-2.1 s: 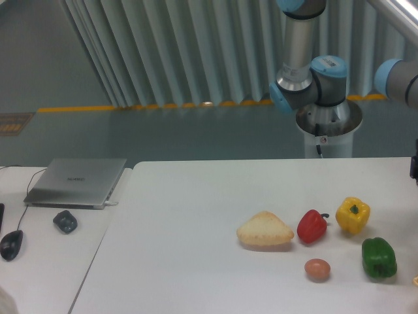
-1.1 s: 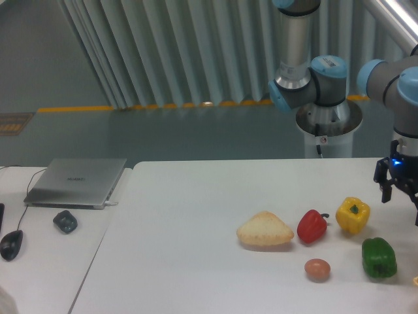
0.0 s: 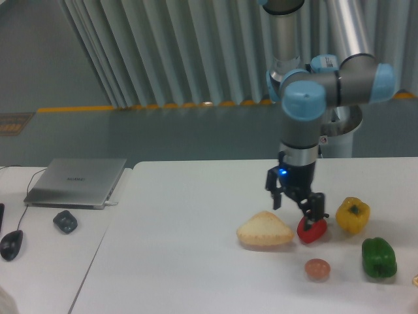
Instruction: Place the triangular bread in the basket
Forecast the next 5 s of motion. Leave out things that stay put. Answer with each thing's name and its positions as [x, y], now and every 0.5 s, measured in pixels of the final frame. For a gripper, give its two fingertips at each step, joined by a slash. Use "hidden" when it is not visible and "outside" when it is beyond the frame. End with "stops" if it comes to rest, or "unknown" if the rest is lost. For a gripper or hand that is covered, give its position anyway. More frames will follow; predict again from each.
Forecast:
triangular bread: [265, 231] [265, 231] [265, 231] [265, 231] [266, 230] [266, 230] [268, 229] [281, 221] [318, 215] [367, 213] hidden
gripper: [303, 228]/[275, 209] [263, 246]/[245, 222] [263, 242]/[251, 218] [263, 243]/[252, 220] [258, 247]/[247, 223] [258, 247]/[247, 223] [260, 240]/[254, 229] [271, 231]/[266, 224] [298, 222]/[292, 215] [367, 223]/[358, 217] outside

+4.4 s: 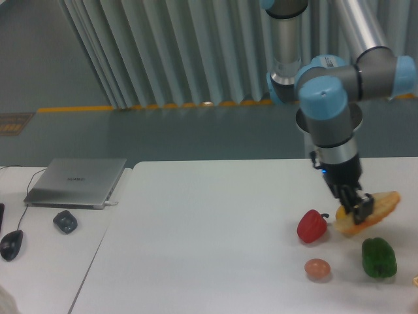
gripper: [359, 223]/[351, 217] outside/[414, 220] outside outside outside outside outside [408, 235]/[377, 212] [390, 220]/[360, 197] [398, 217]/[368, 194] [379, 220]/[353, 196]

